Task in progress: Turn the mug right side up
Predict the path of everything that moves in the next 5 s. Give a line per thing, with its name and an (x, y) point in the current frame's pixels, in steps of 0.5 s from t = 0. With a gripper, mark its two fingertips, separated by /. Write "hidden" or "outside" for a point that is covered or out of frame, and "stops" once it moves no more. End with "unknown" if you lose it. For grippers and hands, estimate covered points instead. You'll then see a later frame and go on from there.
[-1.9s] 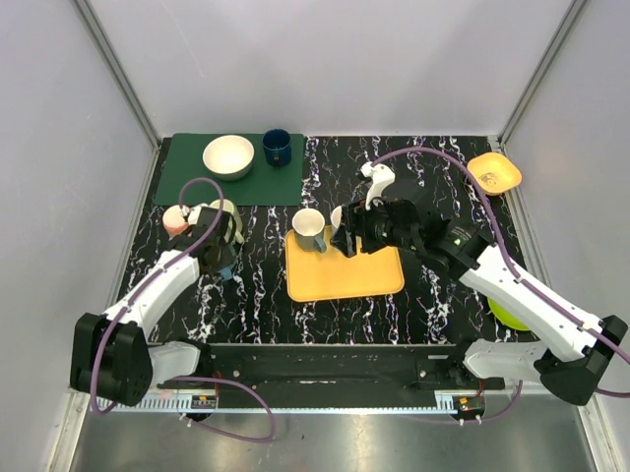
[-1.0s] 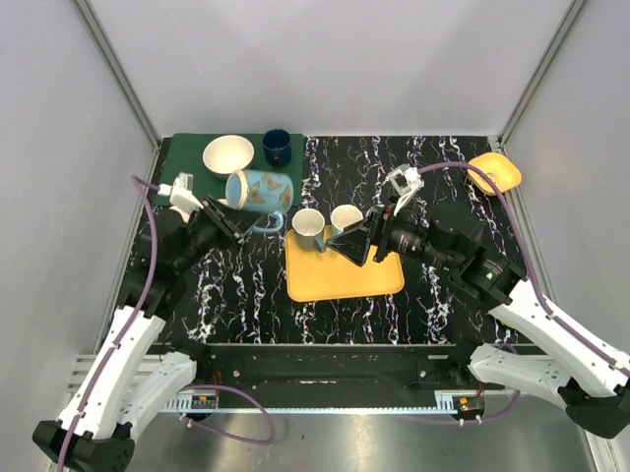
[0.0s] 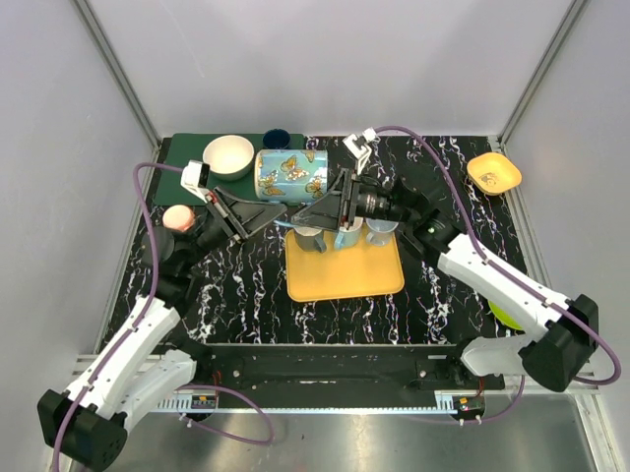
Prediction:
blue butterfly mug: (291, 178) (283, 170) (295, 183) (329, 209) (377, 251) (388, 262) (383, 259) stops
robot's left gripper: (287, 204)/(285, 204) (285, 200)/(284, 200) (290, 213)/(288, 216) (274, 225)/(279, 226) (267, 241)/(279, 236) (255, 261)/(272, 252) (251, 263)/(268, 255) (249, 266)/(267, 256) (235, 261)/(256, 250) (216, 241)/(235, 231) (225, 233)/(238, 226)
robot's right gripper: (292, 218)/(295, 213) (289, 212)/(289, 211) (295, 223)/(296, 222) (348, 239)/(352, 237) (401, 285)/(408, 284) (390, 276)/(397, 275) (387, 272)/(393, 271) (382, 276)/(389, 276) (377, 273)/(395, 274) (377, 236)/(396, 235) (376, 238)/(395, 236)

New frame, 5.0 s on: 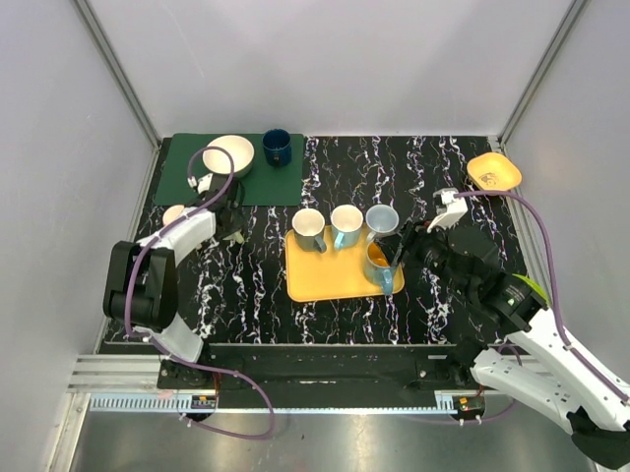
light green mug: (225, 219) (224, 218) (222, 218) (237, 188) (261, 177) (276, 180) (277, 178) (275, 176) (286, 186) (335, 203) (345, 263)
robot's left gripper: (225, 233)/(238, 226) (225, 230)/(233, 225) (226, 228)/(228, 227) (243, 205)/(244, 204) (269, 197)/(269, 196) (284, 209)/(283, 209) (285, 205)/(285, 205) (287, 203)/(287, 204) (290, 214)/(290, 217) (252, 234)/(267, 231) (223, 254)/(246, 243)
robot's right gripper: (376, 238)/(395, 236) (373, 244)/(392, 241) (371, 246)/(390, 243) (350, 238)/(365, 233) (299, 234)/(303, 231) (285, 223)/(286, 221) (282, 215)/(283, 215) (282, 212)/(282, 213) (288, 221)/(288, 221) (346, 235)/(348, 234) (363, 291)/(366, 290)

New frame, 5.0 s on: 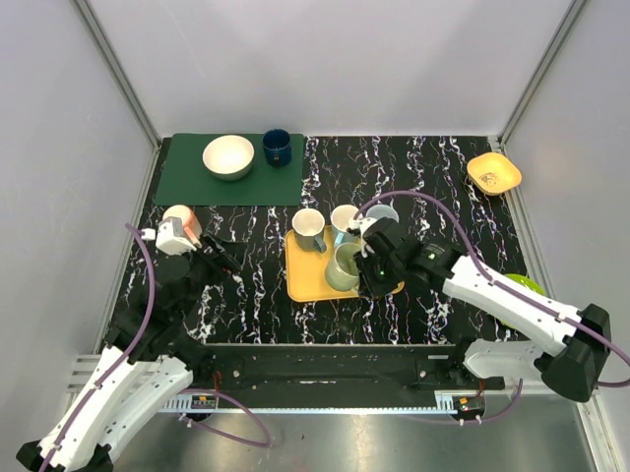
pink mug: (181, 224) (181, 224) (181, 224) (181, 224) hidden (181, 224) (181, 224) (183, 224) (188, 219) (217, 190) (254, 178)
robot's left gripper: (223, 254)/(245, 243) (220, 258)/(242, 247) (221, 262)/(243, 251) (222, 265)/(245, 253) (185, 259)/(205, 243) (186, 242)/(200, 232) (183, 237)/(195, 229) (186, 234)/(191, 231) (189, 231)/(191, 229) (217, 211)/(219, 208) (249, 197)/(250, 195)
robot's right gripper: (362, 291)/(365, 290) (356, 283)/(360, 282) (355, 288)/(358, 287) (345, 288)/(361, 284) (350, 235)/(367, 227) (345, 239)/(364, 229) (346, 241)/(364, 231) (345, 243)/(364, 233) (345, 243)/(364, 233) (327, 240)/(345, 231) (288, 252)/(297, 243)

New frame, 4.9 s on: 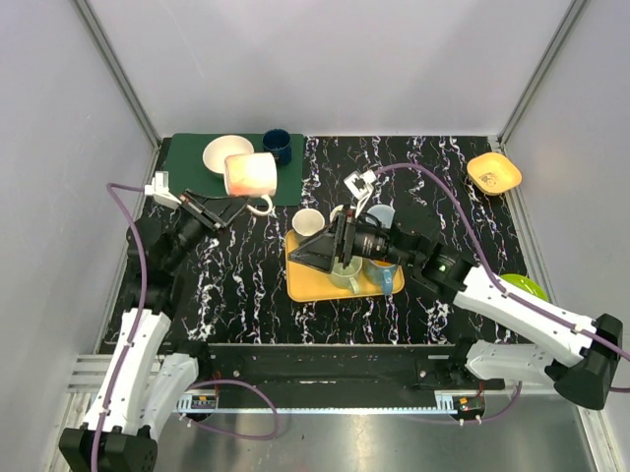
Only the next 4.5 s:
pink mug: (250, 177) (271, 183) (271, 182) (279, 186) (303, 203) (304, 249) (307, 264) hidden hidden (305, 267)
robot's left gripper: (247, 198)/(248, 196) (265, 207)/(265, 206) (269, 209)/(269, 209) (266, 211)/(266, 210) (225, 217)/(236, 212) (200, 243)/(217, 228) (203, 249)/(220, 234) (208, 255)/(224, 241) (210, 257)/(228, 242) (213, 255)/(239, 238)
robot's right gripper: (289, 253)/(299, 243) (275, 237)/(280, 232) (265, 225)/(268, 224) (265, 224)/(265, 223) (311, 240)/(314, 239) (323, 286)/(326, 284) (321, 291)/(324, 290) (314, 298)/(317, 297) (303, 299)/(320, 296) (332, 240)/(363, 230)

